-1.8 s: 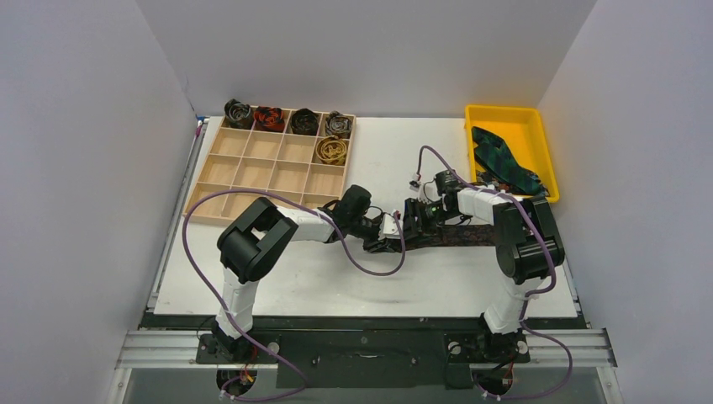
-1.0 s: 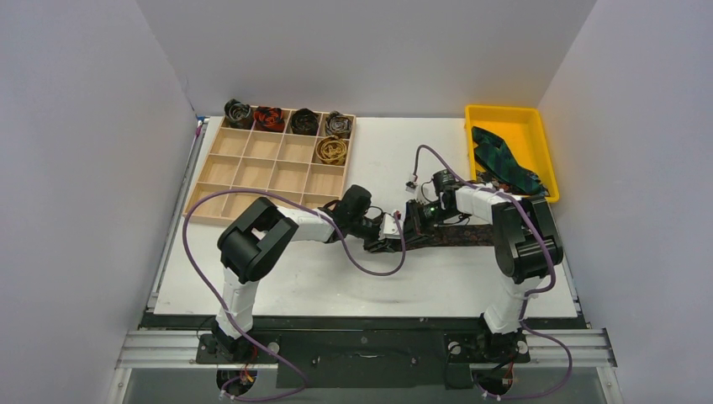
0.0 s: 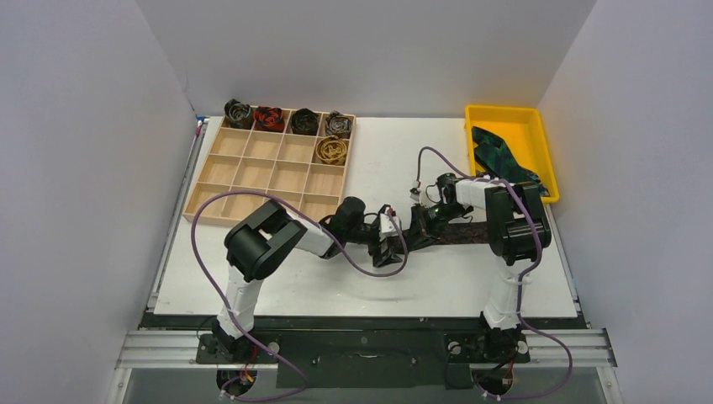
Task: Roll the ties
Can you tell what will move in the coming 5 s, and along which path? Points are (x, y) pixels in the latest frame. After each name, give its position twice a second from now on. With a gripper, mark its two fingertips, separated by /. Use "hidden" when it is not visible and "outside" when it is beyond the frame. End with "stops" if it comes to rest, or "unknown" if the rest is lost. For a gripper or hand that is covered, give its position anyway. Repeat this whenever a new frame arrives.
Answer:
robot's left gripper: (399, 231)/(401, 260) (406, 244)/(405, 256) (398, 239)/(397, 265) (396, 239)/(397, 265) (403, 235)/(403, 260) (402, 248)/(401, 255) (396, 255)/(394, 263) (390, 245)/(390, 253) (388, 220)/(391, 226) (380, 227)/(385, 231) (380, 226)/(384, 231)
robot's right gripper: (405, 248)/(406, 249) (407, 250)/(408, 250) (408, 252)/(409, 252) (407, 253)/(409, 253) (406, 254)/(407, 254) (406, 254)/(408, 254) (414, 229)/(418, 228) (419, 237)/(421, 236) (422, 238)/(424, 237) (427, 237)/(431, 236) (398, 238)/(400, 238)

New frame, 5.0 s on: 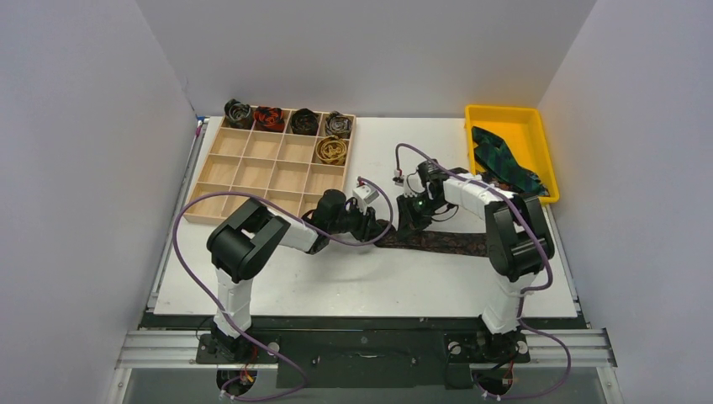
robot's left gripper: (380, 226)/(384, 231) (384, 227)/(387, 231) (381, 240)/(382, 246) (383, 243)/(383, 250) (387, 245)/(387, 252) (389, 245)/(389, 252) (389, 244)/(389, 251) (387, 240)/(388, 247) (387, 240)/(387, 248) (388, 240)/(388, 247) (377, 231)/(380, 252)
robot's right gripper: (398, 238)/(400, 238) (399, 244)/(401, 244) (400, 244)/(401, 244) (401, 245)/(402, 245) (404, 247)/(406, 247) (403, 242)/(408, 241) (411, 246)/(412, 246) (412, 246)/(413, 246) (410, 243)/(415, 242) (396, 245)/(398, 245) (397, 246)/(398, 246)

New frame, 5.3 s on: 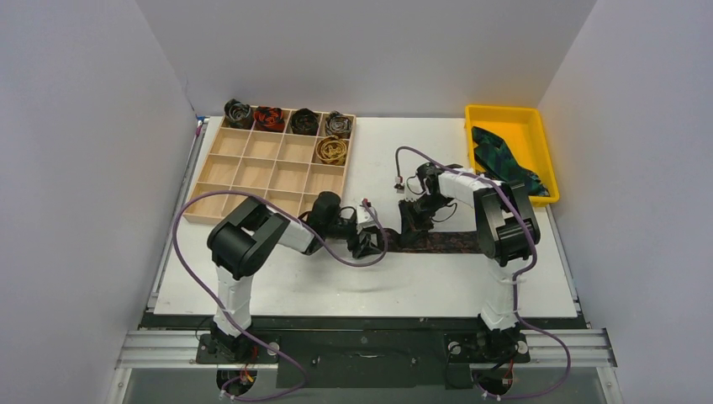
robot's left gripper: (380, 232)/(382, 251) (395, 238)/(396, 250) (402, 239)/(403, 248) (398, 240)/(398, 249) (398, 240)/(398, 249) (392, 232)/(395, 256) (371, 216)/(382, 238) (363, 201)/(378, 226) (372, 232)/(385, 259) (385, 242)/(395, 271) (400, 246)/(407, 262)
robot's right gripper: (401, 245)/(403, 245) (402, 245)/(403, 245) (402, 245)/(404, 245) (405, 231)/(413, 233) (399, 239)/(400, 239) (414, 240)/(416, 240) (412, 242)/(414, 242) (406, 246)/(408, 245) (406, 250)/(408, 249) (409, 255)/(411, 255) (408, 256)/(409, 256)

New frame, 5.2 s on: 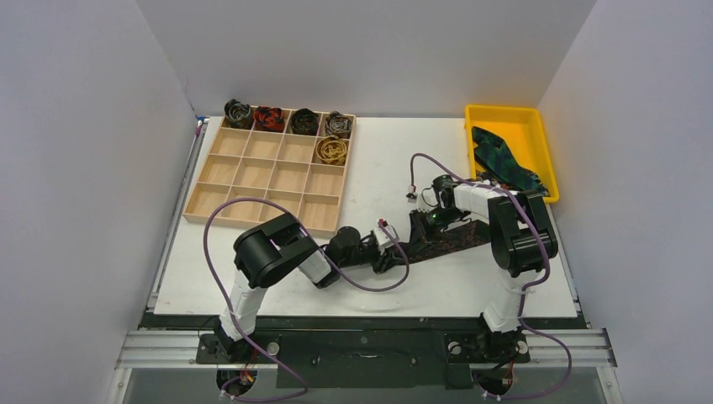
dark brown patterned tie: (440, 242) (436, 244) (436, 244) (442, 243) (443, 243) (432, 244) (428, 243) (427, 242) (432, 240) (432, 241) (422, 243)
robot's left gripper: (402, 251)/(405, 258) (396, 250)/(398, 257) (397, 250)/(399, 257) (392, 243)/(399, 268) (407, 234)/(414, 261) (402, 247)/(404, 255) (394, 246)/(396, 254) (395, 245)/(396, 254) (392, 237)/(397, 263) (406, 236)/(410, 254) (401, 247)/(403, 256)
robot's right gripper: (408, 255)/(409, 255) (405, 247)/(416, 249) (405, 250)/(406, 250) (420, 254)/(421, 254) (420, 254)/(421, 254) (407, 253)/(408, 254) (404, 239)/(411, 240) (400, 243)/(401, 243) (417, 247)/(418, 247) (415, 248)/(416, 249) (411, 244)/(421, 246)

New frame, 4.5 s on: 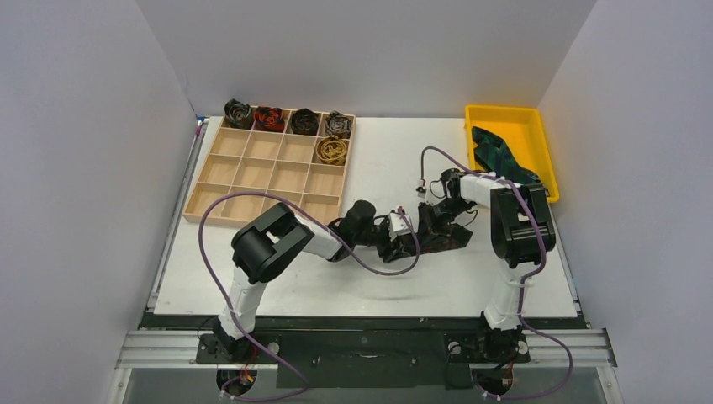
dark brown patterned tie: (432, 241) (422, 243) (425, 243) (430, 241) (432, 241) (426, 246) (423, 247) (422, 247) (429, 242) (423, 246) (414, 251)
robot's left gripper: (407, 238)/(410, 253) (401, 247)/(402, 256) (401, 247)/(403, 256) (401, 238)/(406, 262) (406, 229)/(413, 257) (410, 242)/(413, 260) (407, 246)/(409, 256) (407, 246)/(409, 256) (407, 238)/(411, 265) (420, 230)/(426, 256) (417, 243)/(419, 252)
robot's right gripper: (415, 248)/(416, 249) (411, 242)/(422, 244) (405, 247)/(409, 248) (425, 247)/(426, 248) (425, 248)/(427, 249) (416, 253)/(417, 254) (415, 237)/(427, 240) (414, 246)/(416, 246) (435, 247)/(436, 247) (427, 250)/(429, 250) (428, 246)/(433, 247)

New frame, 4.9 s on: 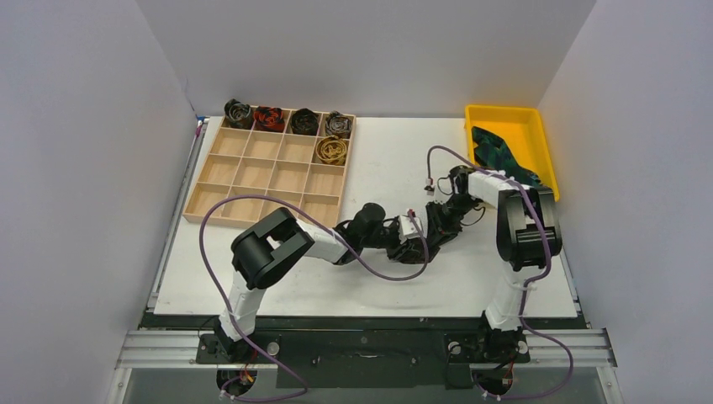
dark brown patterned tie: (414, 251) (414, 252) (409, 251) (407, 251) (404, 251) (403, 251) (402, 251) (400, 252) (398, 251) (394, 249) (388, 221)
robot's left gripper: (417, 243)/(419, 252) (416, 243)/(418, 252) (414, 243)/(415, 252) (412, 244)/(414, 253) (411, 242)/(413, 257) (407, 248)/(408, 258) (406, 247)/(407, 258) (406, 247)/(407, 258) (396, 235)/(401, 264) (397, 243)/(400, 262) (375, 214)/(385, 245)
robot's right gripper: (427, 247)/(432, 247) (428, 247)/(440, 252) (414, 246)/(423, 252) (410, 246)/(420, 252) (411, 249)/(412, 250) (411, 251)/(412, 252) (399, 245)/(411, 250) (406, 249)/(407, 249) (407, 248)/(409, 248) (399, 248)/(400, 248) (396, 226)/(398, 226)

